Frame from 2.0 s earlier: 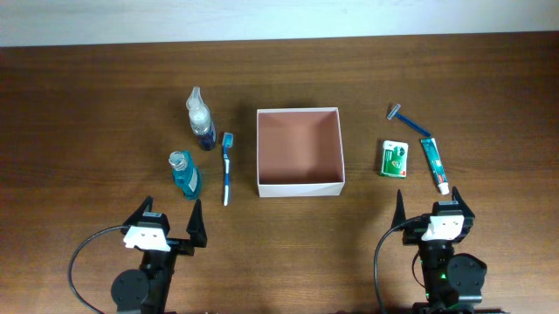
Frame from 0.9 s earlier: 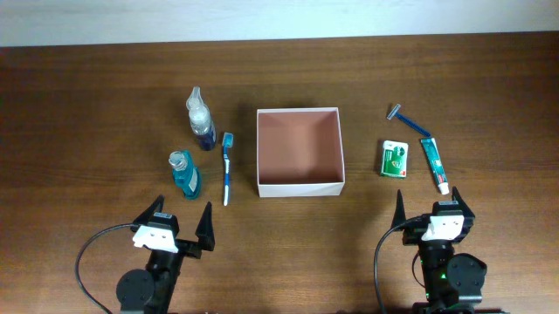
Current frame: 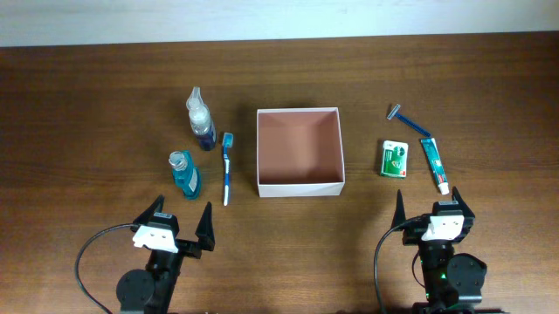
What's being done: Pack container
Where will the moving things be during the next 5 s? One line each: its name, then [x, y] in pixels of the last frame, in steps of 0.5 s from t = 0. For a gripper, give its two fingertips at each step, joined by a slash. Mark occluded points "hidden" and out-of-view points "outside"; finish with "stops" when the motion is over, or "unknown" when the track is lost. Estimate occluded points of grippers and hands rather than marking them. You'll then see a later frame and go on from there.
robot's right gripper: [401, 192]/[449, 189] [401, 192]/[449, 189] [395, 191]/[442, 186] [378, 198]/[425, 176] [396, 189]/[443, 182] [405, 191]/[453, 190] [400, 196]/[446, 196] [402, 203]/[448, 205] [408, 208]/[452, 216] [411, 213]/[454, 224] [411, 214]/[454, 225]

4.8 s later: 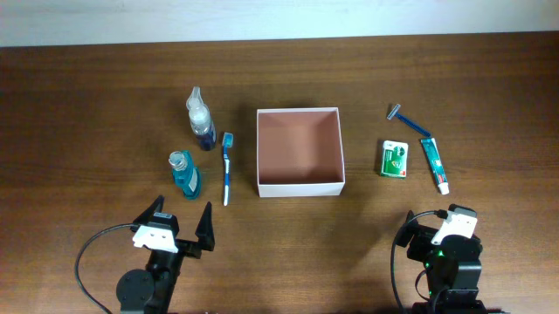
robot's left gripper: [164, 197]/[208, 204] [164, 197]/[208, 204] [164, 197]/[208, 204] [164, 197]/[208, 204] [161, 198]/[207, 206] [137, 200]/[192, 210] [154, 172]/[201, 172] [147, 172]/[193, 168] [153, 168]/[197, 166] [156, 172]/[199, 170] [157, 172]/[200, 170]

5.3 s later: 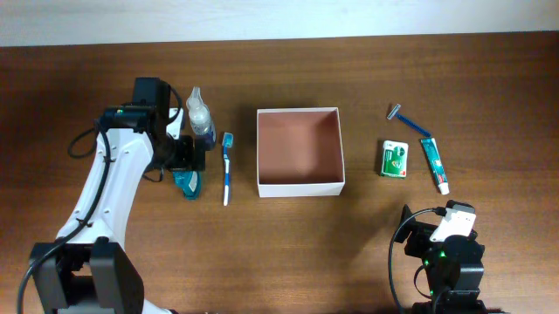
teal mouthwash bottle: [185, 175] [185, 175] [185, 175] [185, 175] [185, 175] [185, 175] [185, 174] [183, 172] [181, 164] [193, 153] [250, 135]
robot's left gripper: [158, 166]/[200, 164] [159, 159]/[201, 157] [163, 162]/[203, 160] [163, 164]/[202, 162] [168, 167]/[198, 166] [169, 163]/[192, 162] [171, 170]/[190, 169] [173, 170]/[189, 169] [170, 159]/[187, 159] [173, 138]/[191, 138] [248, 122]/[265, 126]

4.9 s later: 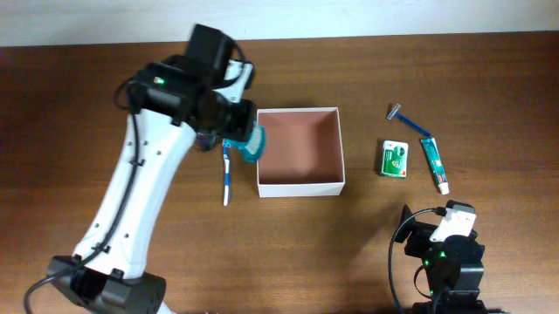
teal mouthwash bottle: [243, 136] [279, 132] [283, 137] [278, 135] [272, 133] [271, 133] stops
robot's left gripper: [235, 125]/[252, 128] [268, 114]/[285, 117] [276, 121]/[292, 123] [268, 117]/[284, 119] [264, 113]/[280, 115] [263, 116]/[279, 118] [264, 114]/[279, 115] [262, 114]/[278, 114] [262, 114]/[278, 114] [262, 115]/[278, 115] [262, 118]/[278, 119]

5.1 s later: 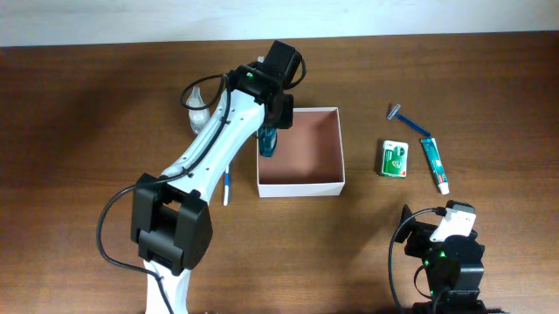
robot's left gripper: [260, 118]/[280, 119] [260, 117]/[281, 118] [259, 82]/[284, 84] [176, 75]/[206, 72] [176, 89]/[204, 85] [185, 104]/[210, 102] [187, 106]/[211, 104] [190, 113]/[214, 111] [189, 112]/[210, 110] [191, 112]/[206, 110] [191, 111]/[205, 110]

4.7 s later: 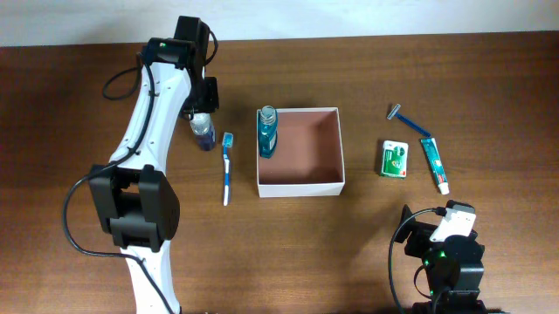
clear pump bottle with blue liquid: [201, 121] [200, 121] [198, 123] [199, 123] [204, 117] [217, 121] [237, 130] [257, 139] [267, 145] [270, 148] [270, 152]
robot's left gripper: [191, 111]/[206, 110] [192, 110]/[204, 108] [192, 109]/[204, 108] [186, 99]/[199, 97] [189, 90]/[202, 89] [224, 91]/[237, 90] [268, 106]/[281, 108] [259, 118]/[272, 120] [266, 112]/[278, 114] [268, 118]/[280, 119] [267, 129]/[279, 130]

